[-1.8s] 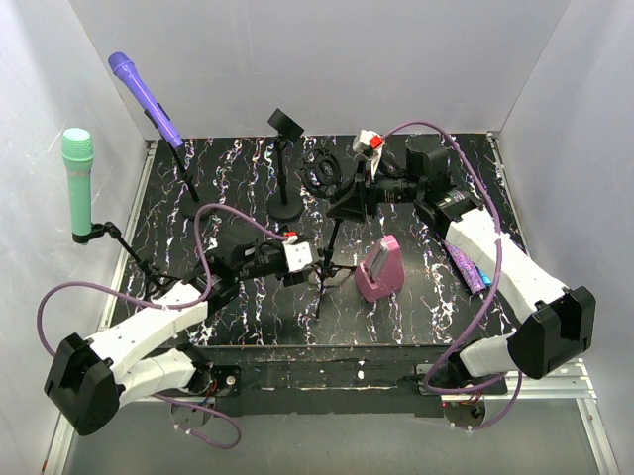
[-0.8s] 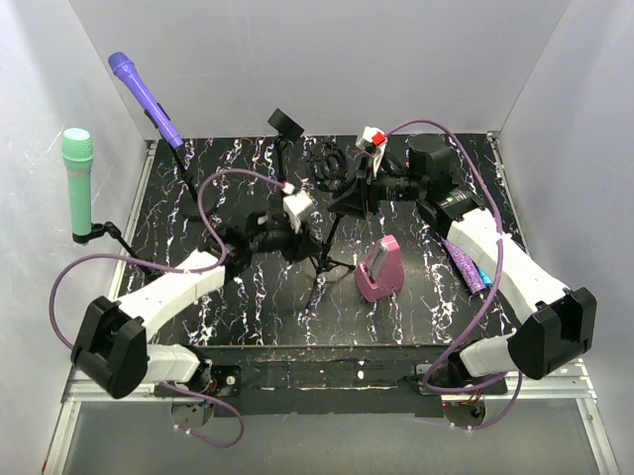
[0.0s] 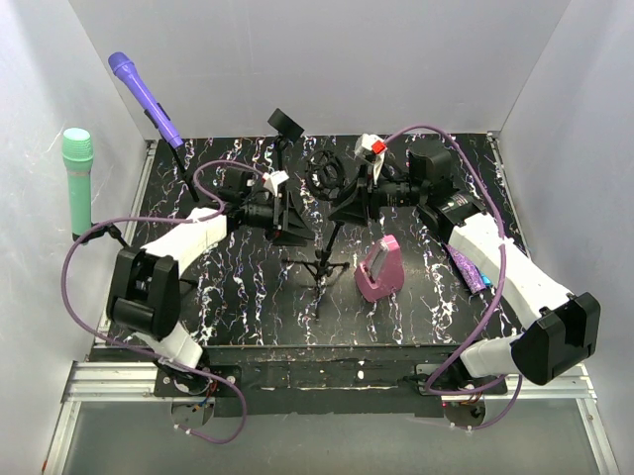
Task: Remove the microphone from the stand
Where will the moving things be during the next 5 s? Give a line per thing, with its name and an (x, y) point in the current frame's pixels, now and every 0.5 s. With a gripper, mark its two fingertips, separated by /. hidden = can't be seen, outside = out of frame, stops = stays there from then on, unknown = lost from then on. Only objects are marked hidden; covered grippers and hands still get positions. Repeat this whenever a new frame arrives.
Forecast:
black tripod stand with shock mount: (324, 226) (327, 231) (326, 227) (326, 226) (326, 226) (326, 225) (330, 209) (336, 188) (341, 167) (342, 174) (342, 180)
robot's left gripper: (306, 243)/(314, 237) (300, 244)/(308, 274) (322, 249)/(327, 281) (319, 261)/(323, 287) (314, 246)/(323, 275) (317, 257)/(324, 286) (289, 251)/(303, 279) (271, 243)/(287, 269) (271, 241)/(288, 267) (281, 204)/(296, 239) (143, 92)/(189, 132)
robot's right gripper: (328, 214)/(331, 204) (328, 216)/(330, 206) (324, 206)/(328, 198) (324, 205)/(328, 197) (324, 205)/(328, 196) (323, 204)/(328, 196) (316, 187)/(321, 179) (330, 166)/(338, 156) (339, 144)/(348, 136) (365, 137)/(390, 122) (360, 175)/(380, 163)

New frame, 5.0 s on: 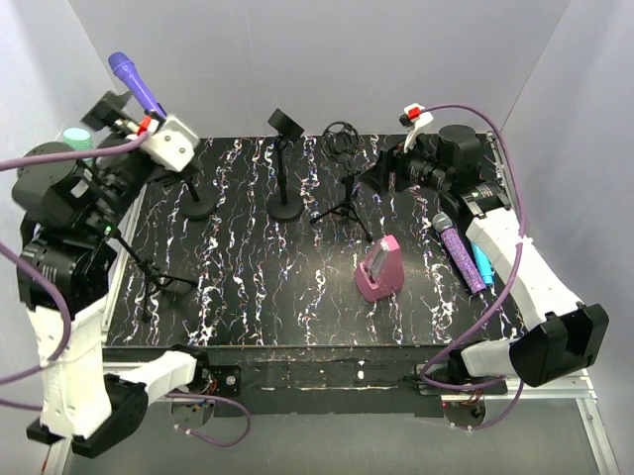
mint green microphone: (78, 182) (82, 179) (89, 174) (91, 178) (113, 173) (135, 163) (138, 163) (134, 166) (127, 169) (156, 171) (174, 162)
black tripod stand with clip: (139, 267) (139, 267) (141, 265) (142, 264) (152, 256) (168, 247) (170, 247) (170, 252) (172, 261) (203, 248) (227, 244)
robot's left gripper: (133, 93)/(181, 133) (48, 161)/(112, 165) (73, 158)/(125, 159) (66, 169)/(100, 164) (100, 159)/(120, 159) (138, 151)/(157, 152) (134, 155)/(152, 155) (129, 160)/(147, 160) (122, 165)/(141, 164) (153, 164)/(170, 168) (175, 157)/(190, 163)
robot's right gripper: (360, 175)/(379, 164) (363, 174)/(381, 157) (349, 190)/(364, 170) (349, 197)/(363, 176) (346, 194)/(360, 174) (299, 190)/(309, 163) (205, 222)/(211, 196) (166, 227)/(171, 206) (163, 225)/(163, 225) (195, 221)/(195, 221) (215, 220)/(215, 220)

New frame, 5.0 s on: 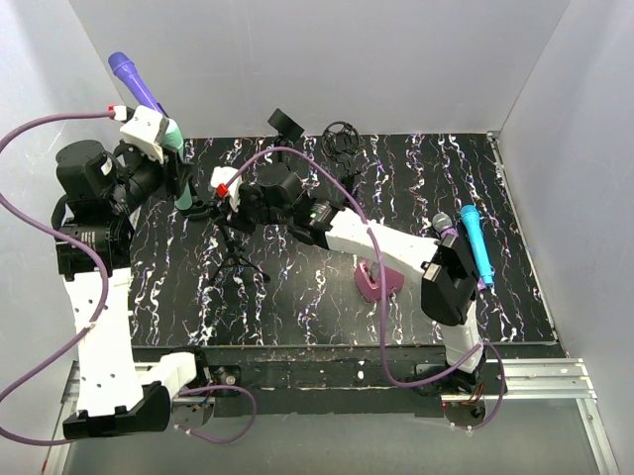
mint green microphone: (175, 161) (166, 120) (149, 103) (164, 126) (183, 140) (216, 135) (372, 139) (424, 189) (421, 234) (418, 253) (409, 262)
robot's left gripper: (176, 156)/(190, 162) (175, 111)/(190, 116) (157, 90)/(175, 97) (175, 113)/(190, 120) (199, 133)/(210, 138) (185, 127)/(221, 146) (172, 153)/(214, 169) (146, 126)/(191, 128) (128, 126)/(177, 129) (147, 141)/(191, 145) (171, 167)/(210, 174)
robot's right gripper: (216, 220)/(216, 220) (219, 218)/(219, 218) (229, 235)/(235, 213) (237, 187)/(245, 155) (198, 187)/(206, 160) (200, 167)/(206, 156) (383, 137)/(393, 129) (427, 217)/(437, 213) (426, 262)/(435, 259) (421, 269)/(442, 261) (416, 217)/(438, 205)

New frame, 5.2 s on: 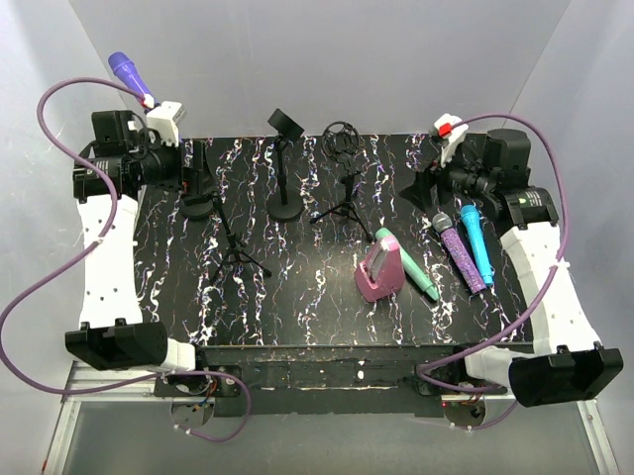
black tripod stand with clip: (231, 240) (231, 240) (231, 240) (231, 240) (231, 240) (246, 245) (265, 260) (278, 282) (281, 273) (281, 271) (282, 267)
robot's left gripper: (181, 175)/(216, 181) (191, 161)/(219, 182) (195, 142)/(215, 178) (190, 151)/(212, 191) (197, 172)/(209, 206) (221, 180)/(224, 194) (242, 201)/(247, 213) (244, 217)/(251, 228) (244, 205)/(253, 215) stops
robot's right gripper: (399, 191)/(418, 172) (365, 195)/(377, 176) (357, 202)/(368, 183) (356, 203)/(367, 184) (354, 205)/(364, 186) (343, 211)/(352, 193) (305, 227)/(309, 212) (294, 248)/(293, 234) (294, 262)/(291, 248) (287, 271)/(285, 264) (285, 268)/(284, 263)

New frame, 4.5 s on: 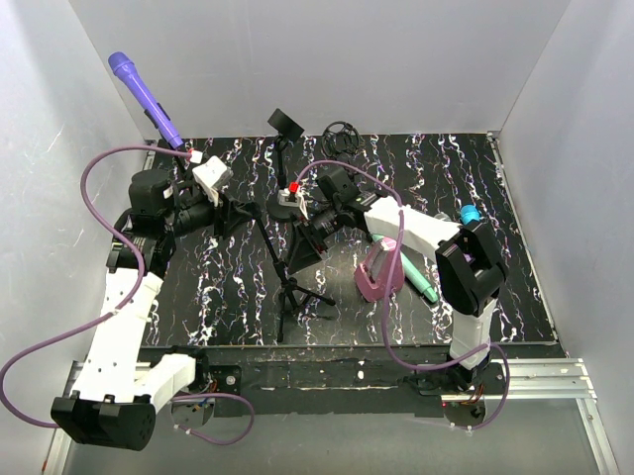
black tripod stand with clip: (281, 271) (282, 267) (283, 263) stops
robot's right gripper: (287, 271)/(285, 265) (285, 267)/(284, 263) (290, 263)/(288, 256) (290, 255)/(285, 230) (295, 238)/(297, 220) (286, 247)/(292, 237) (297, 260)/(302, 251) (290, 252)/(293, 238) stops

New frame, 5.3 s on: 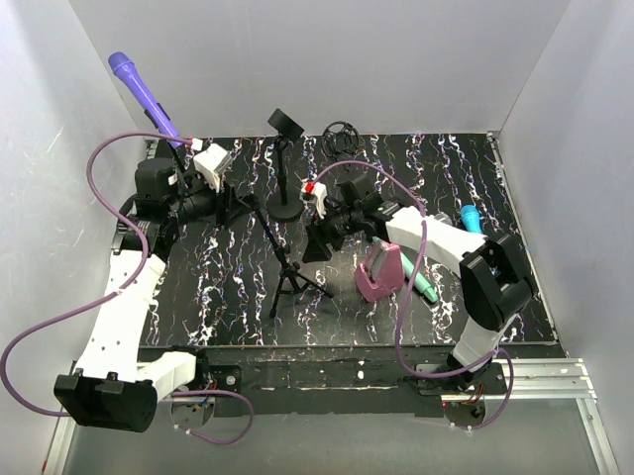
black tripod stand with clip: (280, 257) (279, 263) (277, 276) (276, 288) (276, 287) (271, 276) (248, 236) (242, 221) stops
robot's left gripper: (240, 200)/(250, 207) (247, 196)/(255, 207) (230, 199)/(253, 238) (189, 246)/(225, 276) (172, 259)/(214, 275) (172, 262)/(214, 277) (146, 259)/(195, 271) (119, 253)/(174, 254) (115, 192)/(163, 179) (142, 134)/(180, 122) (139, 117)/(175, 102)
robot's right gripper: (302, 260)/(309, 246) (312, 245)/(317, 228) (319, 245)/(324, 224) (288, 273)/(287, 249) (269, 289)/(267, 266) (265, 272)/(265, 259) (236, 219)/(239, 207) (221, 203)/(231, 177) (248, 197)/(253, 161) (294, 212)/(301, 180) (310, 182)/(325, 155)

